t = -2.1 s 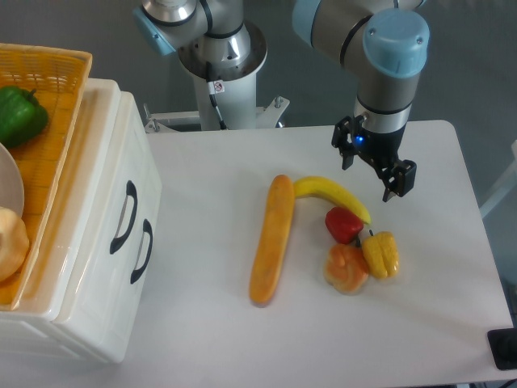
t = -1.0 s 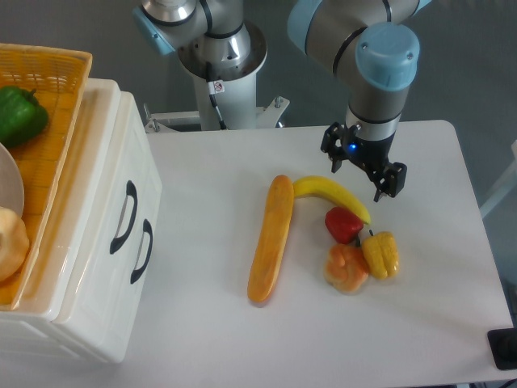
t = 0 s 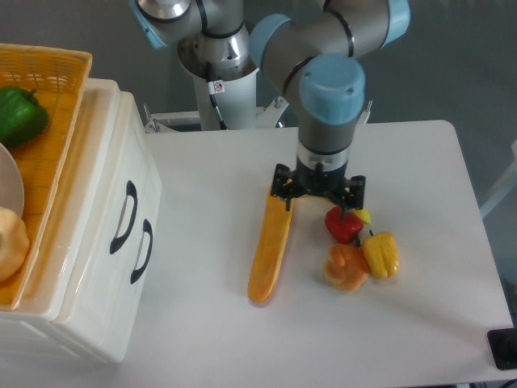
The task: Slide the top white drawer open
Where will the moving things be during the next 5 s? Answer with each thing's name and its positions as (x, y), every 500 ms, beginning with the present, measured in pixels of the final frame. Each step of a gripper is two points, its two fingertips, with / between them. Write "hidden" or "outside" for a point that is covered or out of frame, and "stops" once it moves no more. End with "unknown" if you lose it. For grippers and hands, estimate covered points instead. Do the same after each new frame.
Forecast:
gripper: (340, 215)/(291, 208) (298, 223)/(247, 218) (264, 221)/(213, 216) (237, 226)/(186, 226) (213, 223)/(161, 225) (201, 221)/(149, 221) (187, 222)/(135, 221) (183, 221)/(131, 219) stops

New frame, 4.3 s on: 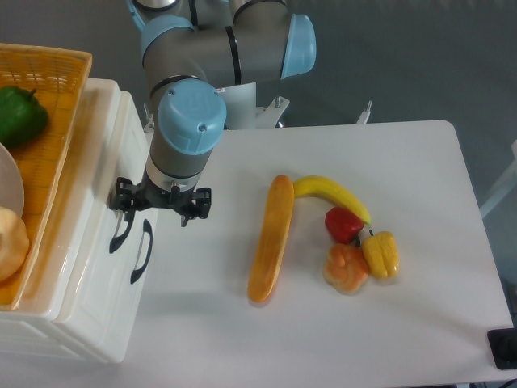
white drawer with black handle: (102, 209) (101, 208) (101, 208) (101, 208) (103, 208) (106, 209) (109, 209) (112, 210) (116, 212) (124, 213) (131, 215)
gripper: (182, 222)/(130, 217) (182, 223)/(130, 216) (180, 223)/(129, 215) (180, 224)/(129, 215) (181, 225)/(130, 217) (189, 222)/(139, 214) (194, 222)/(143, 215) (205, 222)/(154, 215) (215, 222)/(164, 216) (232, 224)/(181, 218) (249, 225)/(199, 219)

